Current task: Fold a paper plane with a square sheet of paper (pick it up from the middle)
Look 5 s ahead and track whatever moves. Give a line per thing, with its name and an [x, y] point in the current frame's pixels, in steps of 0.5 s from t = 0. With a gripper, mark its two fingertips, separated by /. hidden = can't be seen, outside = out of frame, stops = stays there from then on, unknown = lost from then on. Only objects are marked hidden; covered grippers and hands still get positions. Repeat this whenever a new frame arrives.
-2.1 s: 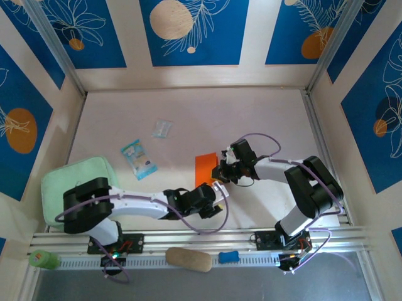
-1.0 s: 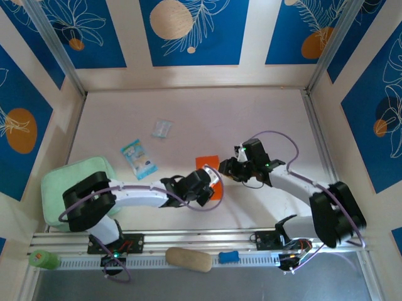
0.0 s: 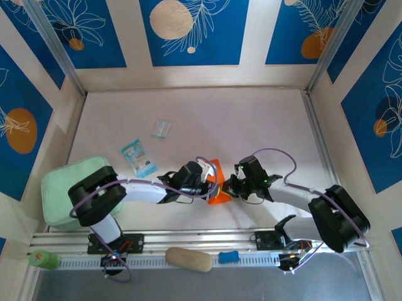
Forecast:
robot's left gripper: [218, 189]/[218, 189] [215, 187]/[215, 187] [208, 187]/[208, 187] stops
robot's right gripper: [223, 190]/[223, 190] [223, 190]/[223, 190] [223, 189]/[223, 189] [223, 189]/[223, 189] [223, 189]/[223, 189] [223, 189]/[223, 189] [224, 187]/[224, 187] [212, 178]/[212, 178] [213, 183]/[213, 183] [217, 180]/[217, 180] [220, 175]/[220, 175]

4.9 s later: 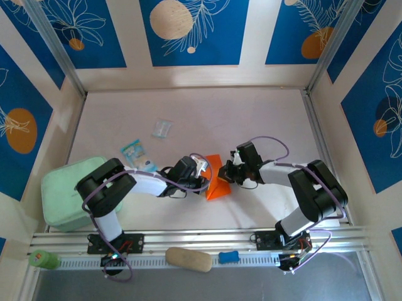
robot's left gripper: [208, 185]/[208, 185] [208, 185]/[208, 185] [208, 184]/[208, 184] [201, 180]/[207, 181] [213, 190]/[213, 190] [214, 192]/[214, 192] [207, 199]/[207, 199] [204, 198]/[204, 198] [212, 197]/[212, 197] [203, 204]/[203, 204] [211, 191]/[211, 191]
robot's right gripper: [219, 176]/[219, 176] [221, 176]/[221, 176] [216, 183]/[216, 183] stops

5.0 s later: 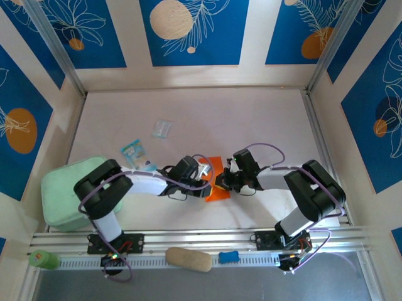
robot's left gripper: [210, 192]/[211, 192] [209, 192]/[209, 192] [209, 191]/[209, 191] [208, 192]/[208, 192] [208, 192]/[208, 192] [208, 192]/[208, 192] [208, 192]/[208, 192] [208, 192]/[208, 192] [208, 192]/[208, 192] [208, 192]/[208, 192] [215, 185]/[215, 185]
robot's right gripper: [216, 184]/[216, 184] [215, 181]/[215, 181] [223, 176]/[223, 176] [218, 179]/[218, 179] [222, 178]/[222, 178] [220, 181]/[220, 181] [220, 181]/[220, 181] [220, 181]/[220, 181] [220, 180]/[220, 180] stops

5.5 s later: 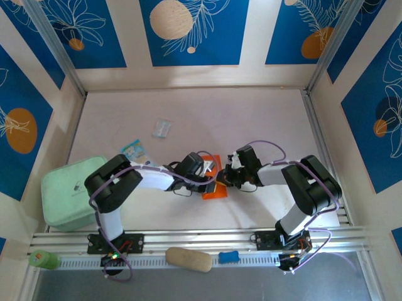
robot's left gripper: [214, 189]/[214, 189] [206, 195]/[207, 195] [202, 199]/[202, 199] [201, 194]/[201, 194] [204, 189]/[205, 189] [204, 190]/[204, 190] [204, 190]/[204, 190] [203, 191]/[204, 191] [203, 191]/[203, 191] [203, 191]/[203, 191] [207, 184]/[208, 184]
robot's right gripper: [217, 180]/[217, 180] [217, 180]/[217, 180] [217, 180]/[217, 180] [219, 176]/[219, 176] [225, 185]/[225, 185] [225, 185]/[225, 186] [224, 186]/[225, 186] [224, 186]/[224, 186] [223, 187]/[224, 187] [222, 185]/[223, 186] [224, 189]/[226, 190]

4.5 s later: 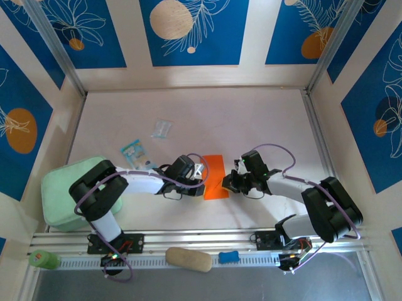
robot's left gripper: [203, 191]/[203, 191] [207, 184]/[207, 184] [211, 184]/[211, 184] [213, 178]/[213, 178] [210, 187]/[210, 187] stops
robot's right gripper: [222, 185]/[223, 186] [224, 189]/[225, 190] [224, 192]/[226, 193] [224, 192]/[226, 193] [223, 190]/[228, 193] [221, 190]/[228, 194] [218, 184]/[225, 188] [216, 181]/[222, 185] stops

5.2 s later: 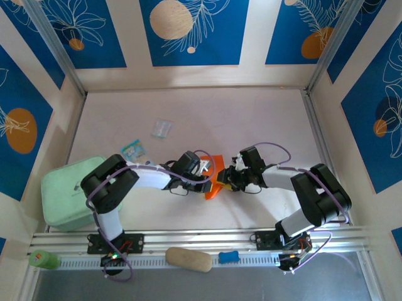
orange paper sheet: [212, 176] [212, 176] [213, 177] [214, 177] [214, 177] [212, 178] [221, 171] [236, 162] [228, 172] [222, 174] [221, 174]
robot's left gripper: [210, 188]/[210, 188] [210, 188]/[210, 188] [210, 188]/[210, 188] [210, 188]/[210, 188] [210, 188]/[210, 188] [209, 189]/[209, 189] [204, 178]/[208, 179] [185, 171]/[192, 172] [152, 167]/[163, 166] [164, 173]/[173, 172] [201, 181]/[205, 180]
robot's right gripper: [217, 181]/[222, 185] [218, 181]/[222, 184] [219, 178]/[224, 181] [220, 177]/[225, 180] [220, 178]/[223, 180] [220, 178]/[222, 178] [225, 169]/[226, 170] [241, 159]/[242, 159] [210, 171]/[213, 169] [215, 170]/[220, 170] [228, 177]/[229, 177]

